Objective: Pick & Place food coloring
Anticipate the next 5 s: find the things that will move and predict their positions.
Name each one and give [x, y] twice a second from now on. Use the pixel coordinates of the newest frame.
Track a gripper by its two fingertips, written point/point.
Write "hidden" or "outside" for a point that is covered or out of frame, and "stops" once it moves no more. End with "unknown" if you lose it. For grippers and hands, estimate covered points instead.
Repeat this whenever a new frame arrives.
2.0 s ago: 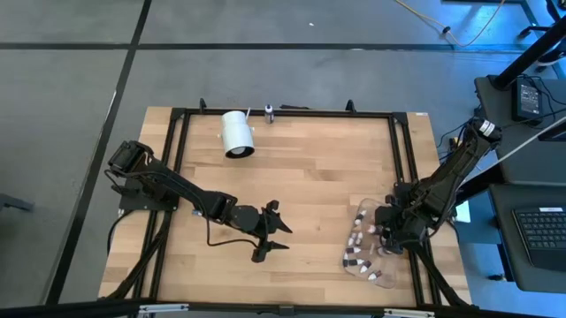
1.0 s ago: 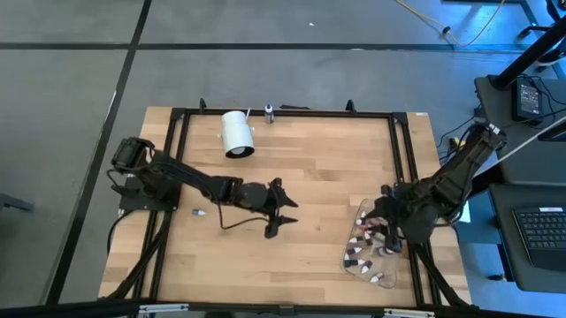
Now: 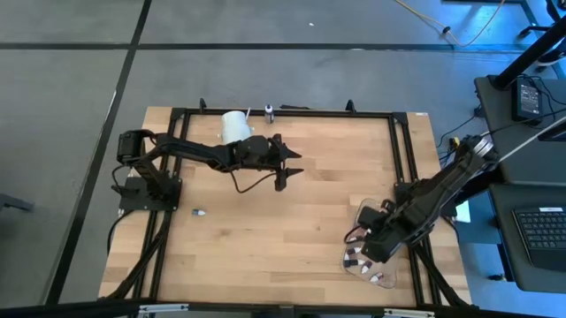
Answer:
red food coloring bottle: hidden hidden hidden hidden hidden hidden hidden hidden hidden [337, 215] [331, 197]
robot's left gripper: [302, 158]/[304, 170] [303, 157]/[304, 171] [303, 158]/[304, 171] [301, 162]/[302, 175] [299, 163]/[301, 176] [299, 164]/[301, 176] [300, 164]/[301, 177] [300, 164]/[301, 177] [300, 164]/[301, 177] [302, 164]/[303, 177] [303, 169]/[303, 182]
robot's right gripper: [366, 237]/[370, 228] [362, 239]/[366, 229] [361, 237]/[365, 228] [358, 241]/[367, 226] [365, 242]/[373, 231] [369, 237]/[377, 229] [373, 236]/[381, 227] [376, 237]/[383, 229] [375, 237]/[380, 231] [333, 217]/[338, 211] [329, 185]/[335, 180]

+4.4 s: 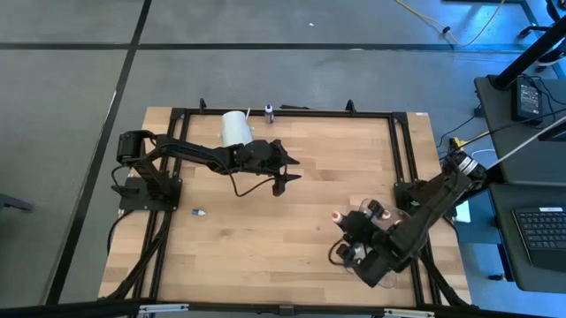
red food coloring bottle: [339, 219] [332, 201] [325, 182] [324, 168] [327, 161] [326, 158] [324, 156] [322, 160] [315, 160] stops
robot's left gripper: [300, 164]/[302, 176] [303, 169]/[303, 182] [303, 169]/[303, 182] [303, 169]/[303, 182] [303, 169]/[304, 181] [304, 168]/[304, 181] [305, 174]/[304, 189] [306, 177]/[304, 191] [304, 179]/[302, 193] [299, 182]/[298, 196] [299, 185]/[298, 198]
robot's right gripper: [340, 225]/[345, 218] [326, 187]/[332, 182] [335, 176]/[341, 172] [319, 173]/[321, 167] [324, 162]/[327, 156] [323, 163]/[325, 157] [322, 158]/[324, 152] [322, 164]/[324, 158] [312, 160]/[315, 150] [310, 154]/[315, 145] [308, 151]/[312, 141]

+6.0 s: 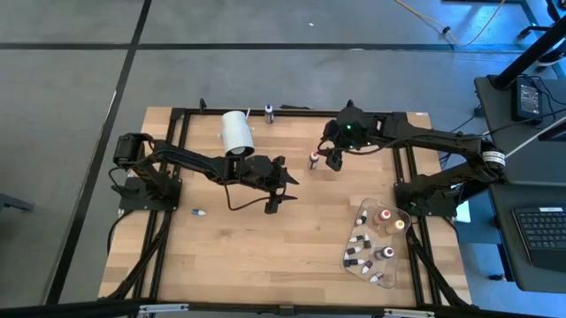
red food coloring bottle: [314, 160] [314, 160] [314, 160] [316, 161] [330, 180] [352, 214] [370, 238] hidden hidden hidden hidden
robot's right gripper: [317, 153]/[321, 140] [315, 160]/[317, 146] [312, 164]/[314, 151] [313, 161]/[314, 155] [329, 172]/[331, 166] [362, 213]/[365, 206] [376, 227]/[380, 221] [384, 235]/[390, 230] [387, 241]/[394, 237] stops

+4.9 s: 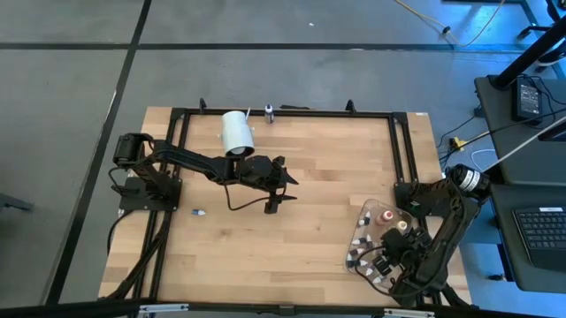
robot's left gripper: [299, 185]/[297, 198] [299, 185]/[297, 198] [299, 185]/[297, 198] [290, 174]/[290, 187] [266, 191]/[267, 204] [229, 197]/[232, 210] [221, 203]/[223, 216] [200, 205]/[204, 217] [194, 204]/[198, 216] [207, 210]/[209, 216] [208, 212]/[209, 214]
robot's right gripper: [389, 243]/[396, 238] [387, 244]/[400, 235] [387, 238]/[401, 228] [355, 210]/[366, 197] [307, 216]/[305, 198] [277, 218]/[273, 201] [275, 216]/[270, 201] [277, 217]/[273, 202] [279, 218]/[275, 203] stops

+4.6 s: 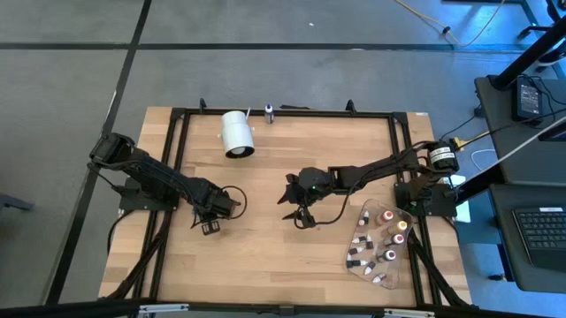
robot's left gripper: [209, 211]/[211, 217] [208, 211]/[208, 214] [205, 212]/[206, 219] [199, 207]/[201, 218] [197, 207]/[197, 217] [199, 209]/[199, 215] [211, 212]/[211, 216] [273, 213]/[273, 217] [281, 209]/[280, 213] stops

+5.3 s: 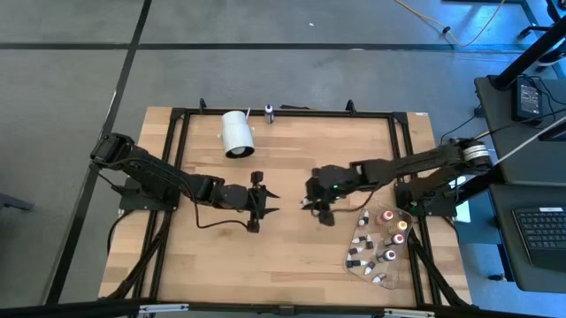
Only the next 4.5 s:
small blue food coloring bottle: [304, 204] hidden hidden hidden hidden [356, 254] stops
robot's left gripper: [281, 199]/[280, 209] [281, 185]/[281, 195] [281, 178]/[282, 188] [281, 178]/[282, 188] [280, 176]/[282, 186] [279, 168]/[281, 178] [283, 143]/[287, 154] [285, 131]/[289, 143] [272, 111]/[280, 125] [268, 107]/[276, 120]
robot's right gripper: [301, 210]/[300, 205] [351, 238]/[352, 233] [358, 245]/[361, 241] [361, 251]/[364, 246] [363, 247]/[367, 241] [352, 226]/[352, 219] [346, 211]/[343, 203] [338, 188]/[336, 181] [340, 174]/[338, 167] [330, 175]/[328, 169]

